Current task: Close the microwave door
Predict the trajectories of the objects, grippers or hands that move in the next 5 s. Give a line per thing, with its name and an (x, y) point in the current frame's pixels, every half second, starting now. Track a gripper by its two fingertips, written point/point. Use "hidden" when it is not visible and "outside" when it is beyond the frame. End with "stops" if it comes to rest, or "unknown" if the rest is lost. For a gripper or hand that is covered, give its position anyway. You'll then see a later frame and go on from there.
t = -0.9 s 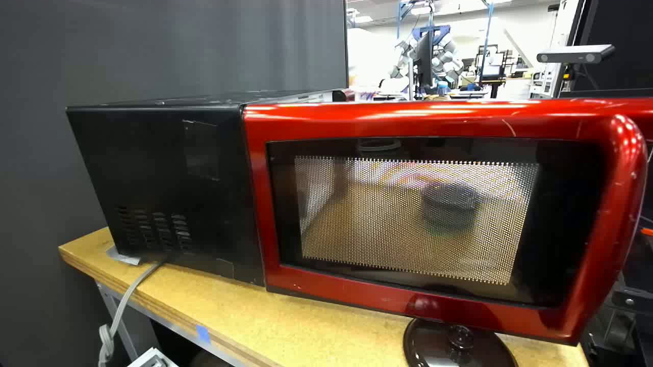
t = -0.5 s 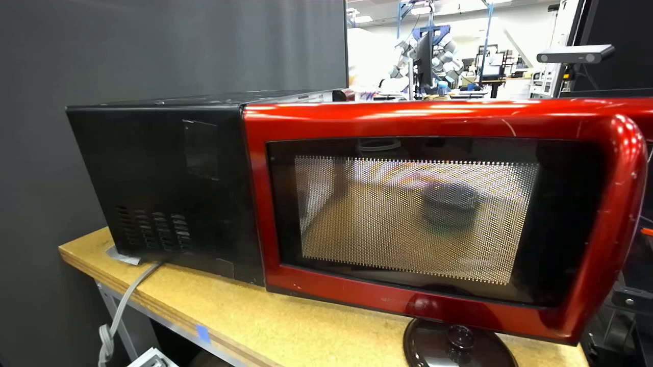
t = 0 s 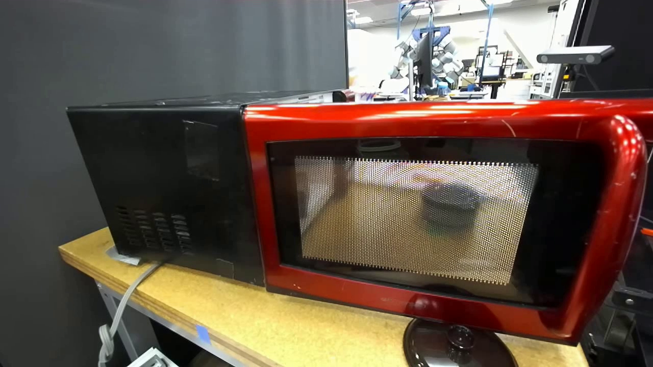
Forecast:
red microwave door: (439, 214) (439, 214) (434, 210) (427, 204) (420, 198) (392, 189) (366, 184) (347, 180) (337, 177) (331, 175) (331, 175)
gripper: outside (625, 0)/outside outside/(521, 22) (549, 111)/(473, 106) (466, 145)/(462, 145) (445, 126)/(444, 126) (430, 103)/(429, 103) (425, 107)/(424, 107) (415, 113)/(414, 113) (409, 118)/(409, 118) (419, 127)/(419, 127)

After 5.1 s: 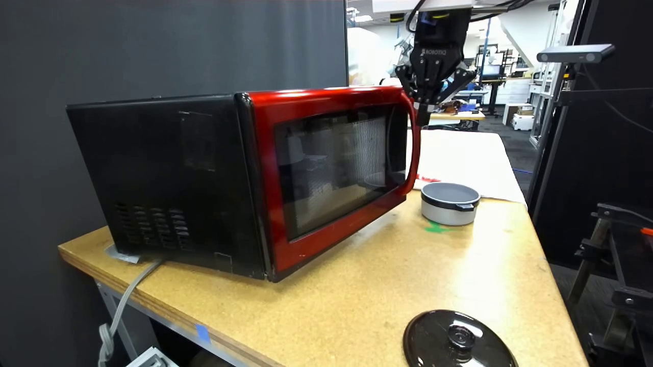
red microwave door: (331, 175) (325, 175) (319, 174) (314, 173) (310, 173) (306, 172) (302, 171) (296, 171) stops
gripper: (421, 126)/(421, 126) (417, 113)/(417, 113) (389, 105)/(388, 105) (361, 105)/(361, 105) (348, 111)/(348, 111) (344, 109)/(343, 108) (338, 109)/(337, 109) (329, 104)/(329, 104) (350, 94)/(349, 93) (395, 68)/(395, 68) (440, 36)/(436, 36)

